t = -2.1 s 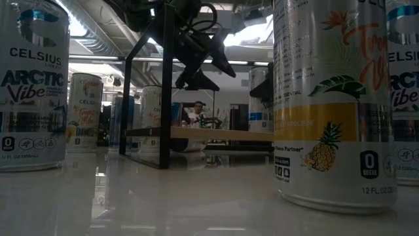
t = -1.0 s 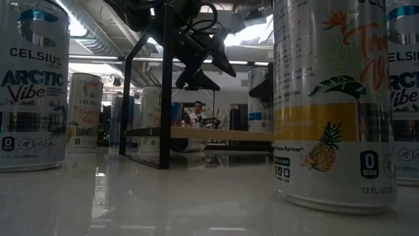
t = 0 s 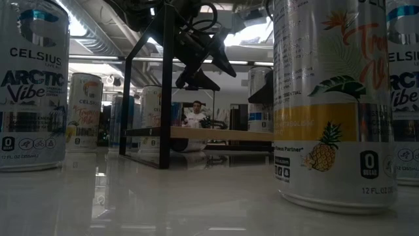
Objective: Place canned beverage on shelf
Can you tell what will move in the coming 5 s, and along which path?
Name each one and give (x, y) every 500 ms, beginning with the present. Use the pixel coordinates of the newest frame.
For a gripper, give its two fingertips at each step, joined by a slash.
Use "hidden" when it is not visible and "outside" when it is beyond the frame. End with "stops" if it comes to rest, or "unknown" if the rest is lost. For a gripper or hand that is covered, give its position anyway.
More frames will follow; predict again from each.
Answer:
robot's left gripper: (220, 89)/(235, 76) (220, 89)/(235, 77) (220, 89)/(235, 77) (220, 89)/(235, 76) (220, 89)/(235, 76) (221, 88)/(236, 76) (221, 88)/(236, 76) (221, 88)/(236, 76) (226, 101)/(241, 90) (230, 106)/(247, 95) (232, 100)/(248, 89)
robot's right gripper: (248, 100)/(264, 104) (249, 85)/(264, 93) (252, 66)/(267, 76) (260, 26)/(267, 45) (268, 47)/(270, 65) (273, 88)/(278, 99) (261, 100)/(272, 108) (257, 100)/(270, 108) stops

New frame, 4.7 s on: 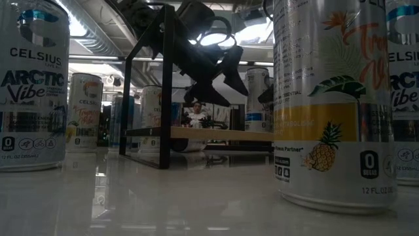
robot's left gripper: (230, 105)/(247, 94) (230, 100)/(246, 89) (224, 102)/(240, 94) (226, 105)/(243, 97) (230, 99)/(246, 90) (228, 97)/(244, 88) (226, 100)/(242, 93) (226, 101)/(242, 93) (226, 101)/(242, 93) (221, 92)/(237, 85) (195, 74)/(210, 67)
robot's right gripper: (257, 99)/(269, 108) (256, 96)/(268, 105) (255, 94)/(267, 104) (255, 94)/(268, 103) (253, 87)/(267, 98) (254, 86)/(267, 96) (251, 85)/(265, 97) (245, 98)/(261, 106) stops

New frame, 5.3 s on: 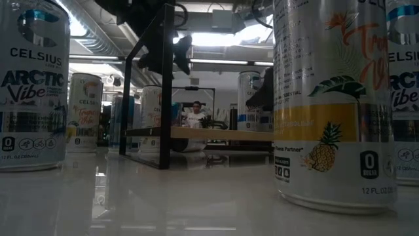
white and orange Celsius Tropical Vibe can: hidden hidden hidden hidden hidden hidden hidden (160, 64) (183, 53) (193, 36) (187, 66)
robot's left gripper: (175, 78)/(189, 74) (162, 85)/(176, 83) (156, 92)/(170, 89) (146, 97)/(160, 96) (145, 106)/(159, 105) (144, 107)/(159, 107) (146, 107)/(157, 106) (154, 70)/(164, 69) (176, 42)/(184, 36) (196, 16)/(192, 4) (189, 49)/(180, 39)
robot's right gripper: (246, 104)/(262, 109) (246, 104)/(262, 109) (246, 104)/(262, 109) (246, 104)/(262, 109) (246, 104)/(262, 109) (246, 104)/(262, 109) (246, 104)/(262, 109) (246, 104)/(262, 109) (246, 104)/(262, 109) (243, 103)/(257, 111) (242, 102)/(252, 112)

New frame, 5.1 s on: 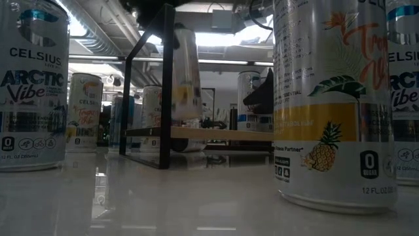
white and orange Celsius Tropical Vibe can: (185, 74) (184, 77) (182, 81) (181, 84) (181, 85) (181, 86) (181, 86) (181, 86) (182, 86) (180, 87) (177, 87)
robot's left gripper: (189, 56)/(180, 47) (184, 67)/(175, 60) (185, 68)/(174, 59) (186, 70)/(172, 58) (190, 59)/(180, 49) (181, 61)/(171, 49) (164, 53)/(161, 38) (159, 53)/(161, 35) (161, 63)/(165, 52) (160, 68)/(165, 61) (155, 69)/(159, 66)
robot's right gripper: (242, 102)/(252, 112) (242, 102)/(252, 112) (242, 102)/(252, 112) (242, 101)/(252, 111) (229, 77)/(238, 93) (225, 54)/(233, 74) (219, 36)/(229, 55) (213, 46)/(227, 60) (203, 59)/(218, 72) (194, 64)/(208, 81) (190, 57)/(204, 76)

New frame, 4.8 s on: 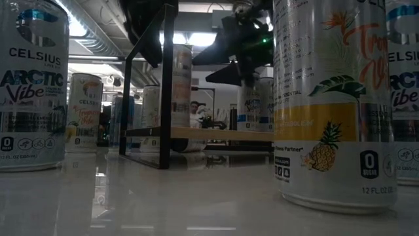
robot's left gripper: (157, 68)/(162, 64) (151, 70)/(154, 68) (150, 69)/(153, 69) (155, 67)/(160, 67) (150, 58)/(154, 57) (173, 26)/(180, 8) (175, 46)/(181, 30) (172, 58)/(178, 46) (173, 61)/(179, 51) (177, 67)/(185, 58) (178, 66)/(185, 58)
robot's right gripper: (191, 59)/(205, 77) (193, 63)/(208, 79) (193, 69)/(209, 83) (189, 75)/(206, 89) (191, 78)/(208, 89) (204, 64)/(218, 76) stops

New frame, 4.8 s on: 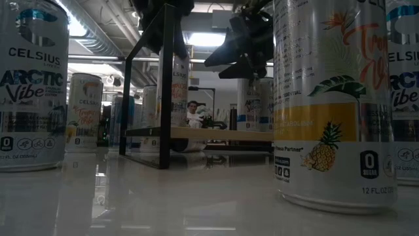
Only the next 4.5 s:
white and orange Celsius Tropical Vibe can: (173, 86) (175, 80) (179, 72) (184, 69) (186, 73) (184, 73) (181, 73) (181, 71) (182, 68) (186, 69)
robot's left gripper: (177, 67)/(185, 59) (180, 60)/(187, 48) (184, 43)/(192, 24) (184, 43)/(192, 24) (186, 51)/(196, 32) (185, 52)/(195, 33) (183, 56)/(194, 35) (184, 55)/(197, 26) (179, 51)/(190, 12) (188, 49)/(200, 13)
robot's right gripper: (204, 63)/(219, 76) (206, 56)/(220, 70) (208, 51)/(222, 64) stops

